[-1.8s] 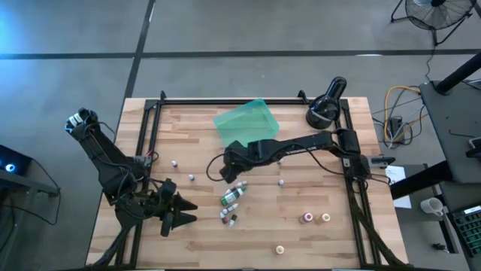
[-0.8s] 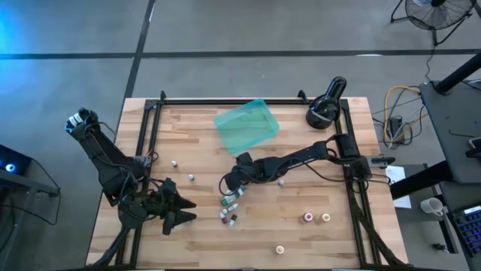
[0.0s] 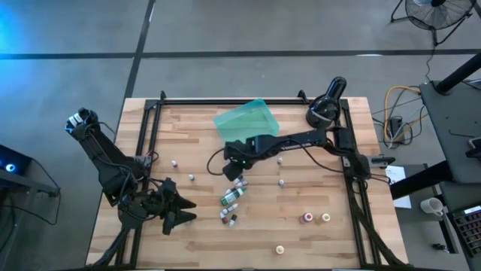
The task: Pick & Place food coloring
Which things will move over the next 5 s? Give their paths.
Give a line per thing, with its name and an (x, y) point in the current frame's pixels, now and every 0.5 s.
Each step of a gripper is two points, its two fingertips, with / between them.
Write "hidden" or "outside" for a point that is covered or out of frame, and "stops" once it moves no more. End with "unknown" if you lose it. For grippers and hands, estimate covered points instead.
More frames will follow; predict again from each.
robot's right gripper: (235, 169)/(241, 165) (237, 180)/(238, 173) (235, 181)/(231, 174) (240, 181)/(235, 177) (239, 183)/(235, 179) (236, 185)/(232, 180) (238, 187)/(236, 182) (233, 180)/(233, 174) (241, 181)/(243, 175) stops

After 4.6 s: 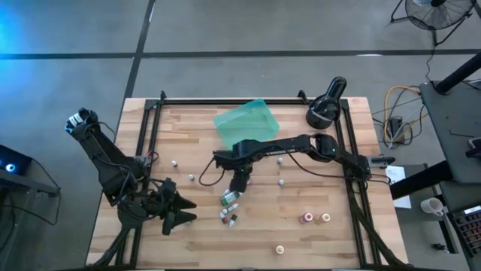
robot's right gripper: (242, 177)/(243, 173) (243, 178)/(244, 174) (245, 179)/(246, 176) (247, 179)/(247, 177) (227, 174)/(227, 173) (199, 174)/(199, 172) (197, 178)/(198, 176) (200, 177)/(201, 176) (203, 174)/(204, 172) (204, 177)/(205, 174) (205, 178)/(206, 175)

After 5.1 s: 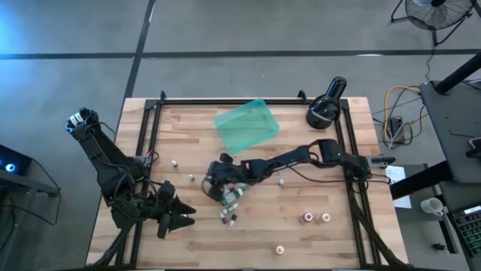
robot's left gripper: (195, 212)/(196, 220) (192, 207)/(192, 217) (175, 192)/(173, 202) (170, 182)/(166, 194) (166, 173)/(161, 185) (168, 176)/(164, 188) (172, 182)/(169, 192) (173, 182)/(170, 193) stops
robot's right gripper: (205, 178)/(207, 175) (205, 170)/(206, 168) (209, 181)/(210, 177) (208, 179)/(210, 172) (209, 176)/(211, 170) (213, 180)/(215, 174) (216, 176)/(216, 170) (215, 176)/(215, 171) (216, 174)/(217, 168) (220, 165)/(218, 160) (220, 176)/(217, 171)

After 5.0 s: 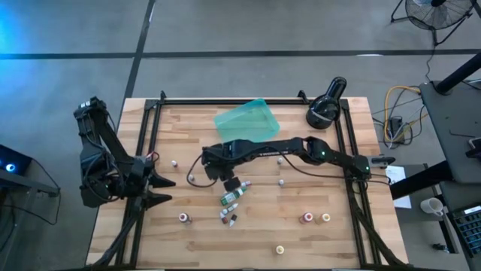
robot's right gripper: (220, 176)/(217, 171) (219, 177)/(217, 173) (220, 176)/(218, 172) (224, 176)/(221, 171) (223, 174)/(222, 173) (216, 175)/(215, 173) (195, 177)/(196, 175) (202, 169)/(204, 168) (207, 165)/(209, 164) stops

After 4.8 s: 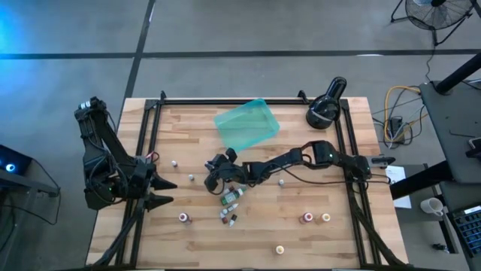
robot's left gripper: (176, 186)/(174, 197) (176, 186)/(174, 197) (176, 186)/(174, 197) (176, 186)/(174, 197) (176, 186)/(174, 197) (176, 186)/(175, 197) (176, 186)/(175, 196) (174, 177)/(172, 188) (167, 171)/(163, 183) (163, 143)/(162, 153) (163, 140)/(162, 151)
robot's right gripper: (206, 164)/(207, 162) (206, 164)/(207, 162) (205, 165)/(207, 162) (204, 166)/(207, 163) (204, 168)/(207, 163) (226, 177)/(227, 172) (243, 184)/(244, 178) (238, 187)/(240, 183) (240, 187)/(242, 181) stops

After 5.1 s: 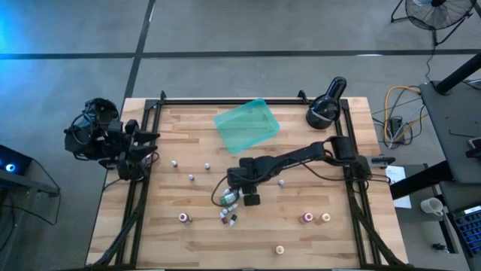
robot's right gripper: (244, 188)/(244, 183) (244, 187)/(243, 183) (244, 188)/(243, 184) (243, 187)/(243, 183) (243, 184)/(244, 180) (243, 182)/(244, 179) (245, 182)/(245, 179) (243, 181)/(243, 179) (213, 166)/(214, 164) (218, 168)/(220, 166) (221, 173)/(223, 169)

